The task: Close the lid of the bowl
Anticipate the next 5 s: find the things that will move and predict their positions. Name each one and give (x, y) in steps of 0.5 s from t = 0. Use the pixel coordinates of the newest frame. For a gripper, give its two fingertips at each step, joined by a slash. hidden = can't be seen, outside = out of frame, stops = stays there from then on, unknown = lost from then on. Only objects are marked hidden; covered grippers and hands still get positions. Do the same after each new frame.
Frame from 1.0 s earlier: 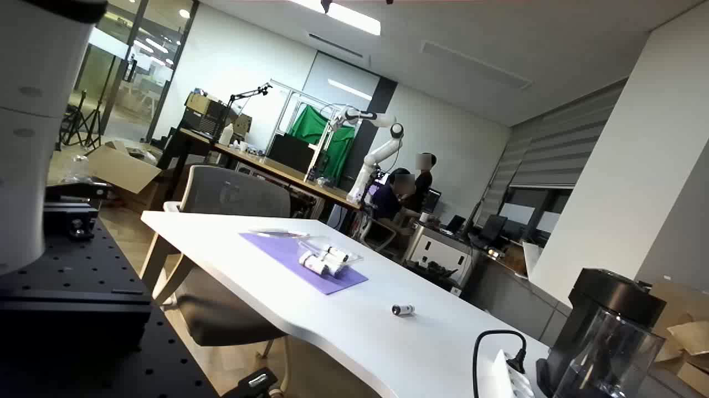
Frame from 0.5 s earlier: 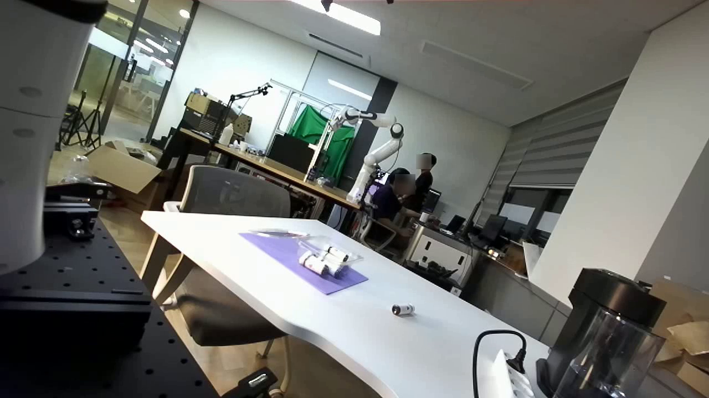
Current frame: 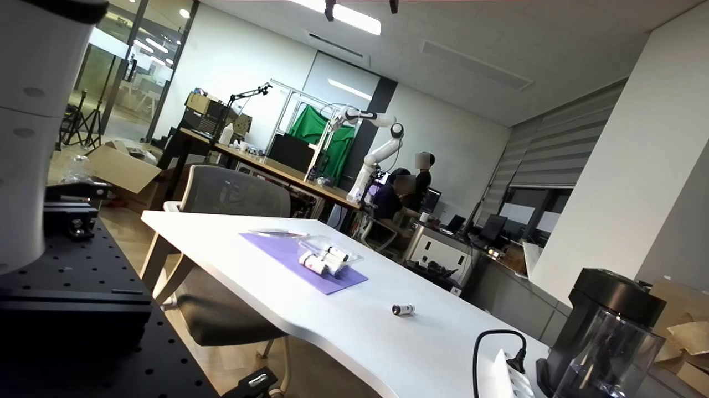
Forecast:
gripper: (392, 14)/(333, 20) (354, 117)/(306, 117) (321, 178)/(283, 184) (320, 183)/(284, 189) (315, 186)/(286, 196) (291, 216)/(272, 230) (274, 229)/(257, 245) (266, 216)/(254, 235) (272, 211)/(263, 232) (280, 209)/(270, 232) (280, 214)/(269, 237)

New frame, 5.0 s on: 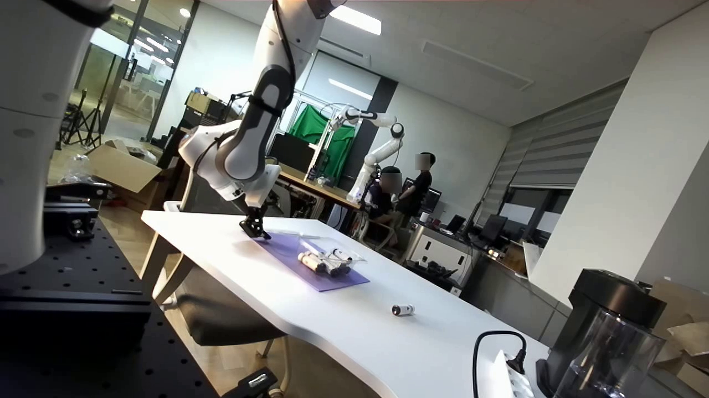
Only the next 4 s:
clear plastic hinged lid: (290, 234) (293, 232) (296, 223) (304, 211) (320, 210) (329, 225) (330, 247) stops
gripper: (280, 214)/(269, 237) (285, 208)/(276, 231) (291, 194)/(286, 220) (302, 187)/(300, 214) (324, 169)/(324, 196) (357, 174)/(354, 203) (401, 226)/(387, 255) (407, 207)/(382, 223) (394, 197)/(362, 200)

